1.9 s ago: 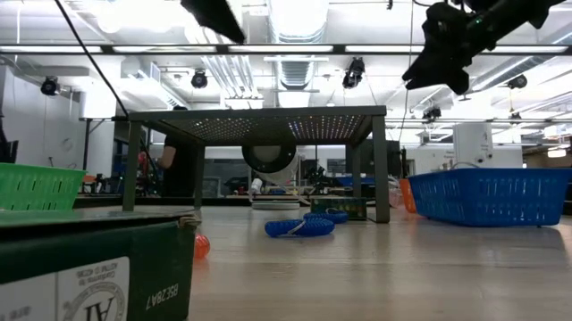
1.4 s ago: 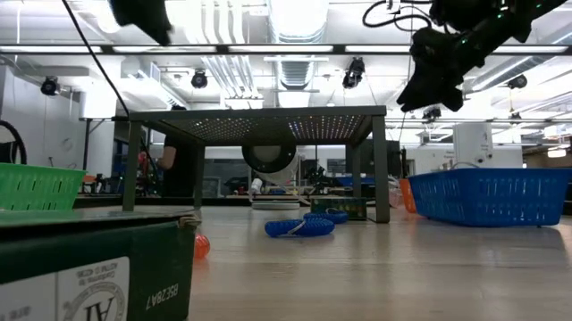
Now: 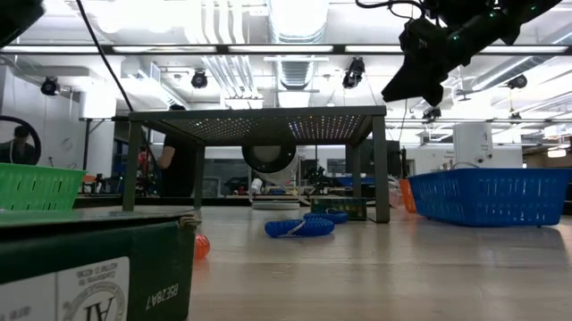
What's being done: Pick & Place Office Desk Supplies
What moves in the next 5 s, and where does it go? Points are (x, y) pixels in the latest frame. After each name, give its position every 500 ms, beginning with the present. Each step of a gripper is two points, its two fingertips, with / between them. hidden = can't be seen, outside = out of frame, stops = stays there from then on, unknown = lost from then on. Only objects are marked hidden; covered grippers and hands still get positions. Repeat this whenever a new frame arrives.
robot's left gripper: outside outside outside outside outside outside outside outside outside outside (81, 30)/(81, 30)

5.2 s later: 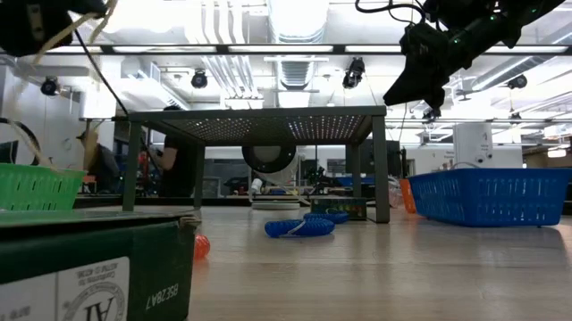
beige rubber band: (61, 78) (96, 55) (144, 37) (229, 45) (252, 47) (288, 47) (322, 61) (359, 68) (354, 68) (349, 70) (353, 75)
robot's left gripper: (103, 12)/(103, 12) outside outside (235, 22)/(235, 22) (262, 7)/(262, 7) (303, 11)/(303, 11) (342, 12)/(342, 12) (349, 39)/(349, 39) stops
robot's right gripper: (384, 100)/(385, 103) (384, 100)/(385, 103) (384, 100)/(385, 103) (383, 101)/(385, 104) (383, 108)/(384, 111) (383, 102)/(384, 106) (399, 82)/(401, 86) (419, 75)/(420, 79) (396, 54)/(395, 59) (378, 47)/(377, 51) (363, 42)/(362, 45)

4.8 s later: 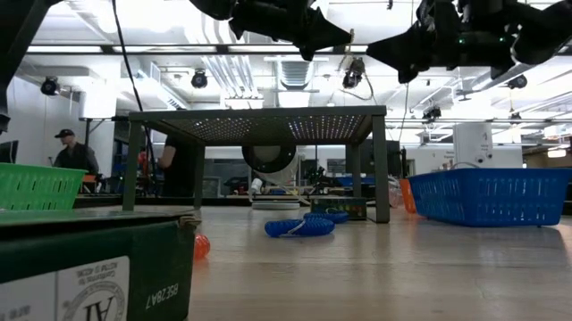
beige rubber band: (354, 73) (351, 77) (347, 78) (348, 78) (349, 78) (349, 78) (361, 82) (373, 86) (393, 95) (424, 114) (431, 125)
robot's left gripper: (350, 37)/(350, 37) (349, 41)/(349, 41) (348, 43)/(348, 43) (348, 43)/(348, 43) (349, 42)/(349, 42) (349, 46)/(349, 39) (346, 51)/(348, 43) (345, 53)/(347, 45) (338, 67)/(339, 59) (337, 39)/(332, 26) (315, 3)/outside
robot's right gripper: (367, 48)/(366, 51) (352, 43)/(351, 46) (334, 55)/(334, 58) (335, 55)/(335, 55) (335, 58)/(335, 58) (335, 59)/(335, 59) (339, 57)/(339, 57) (362, 58)/(362, 58) (382, 66)/(382, 66) (409, 90)/(409, 90) (416, 96)/(416, 96)

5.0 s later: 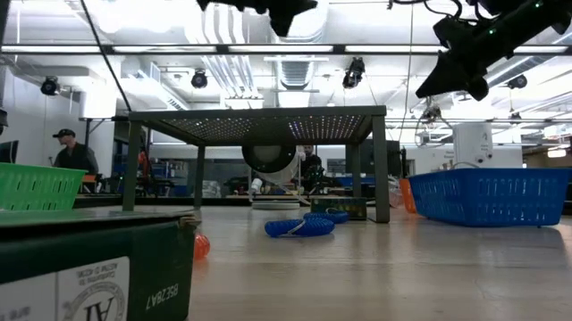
beige rubber band: (431, 125) (447, 146) (433, 164) (440, 180) hidden hidden hidden hidden hidden hidden hidden
robot's left gripper: (315, 3)/outside outside outside stops
robot's right gripper: (416, 96)/(416, 96) (426, 120)/(426, 120) (426, 144)/(426, 144) (435, 170)/(435, 170) (452, 187)/(452, 187) (450, 193)/(450, 193) (448, 191)/(448, 191) (446, 191)/(450, 191) (443, 190)/(452, 191) (437, 171)/(444, 172) (405, 108)/(407, 111)

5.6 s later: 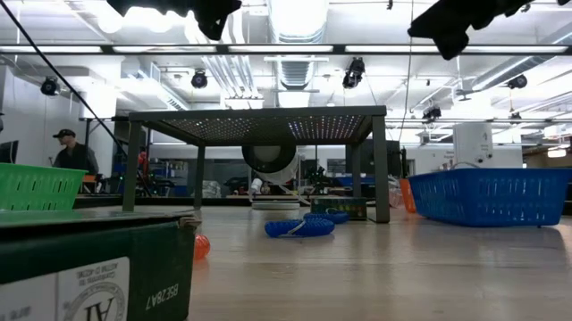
robot's left gripper: (239, 3)/outside (239, 3)/outside (237, 8)/outside (236, 10)/outside outside outside outside (217, 9)/outside (220, 10)/outside stops
robot's right gripper: (412, 28)/(409, 33) (425, 9)/(421, 15) (434, 3)/(430, 9) (437, 4)/(432, 9) (448, 4)/(443, 10) (456, 11)/(451, 17) (456, 11)/(451, 18) outside/(449, 3) (467, 22)/(462, 28) (471, 34)/(465, 40) (470, 37)/(465, 42)

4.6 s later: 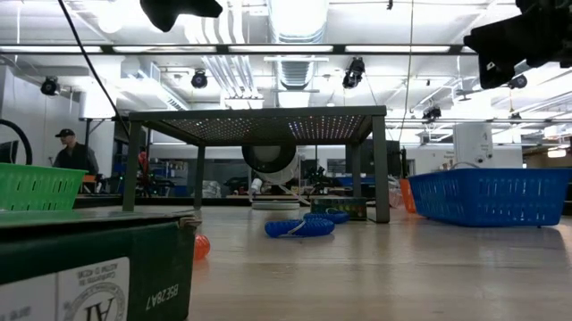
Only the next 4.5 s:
robot's left gripper: (221, 10)/outside (224, 9)/outside (230, 27)/(228, 12) (278, 47)/(286, 33) (297, 105)/(315, 103) (321, 130)/(342, 131) (335, 169)/(355, 177) (339, 191)/(357, 197) (327, 204)/(344, 211) (323, 215)/(340, 222)

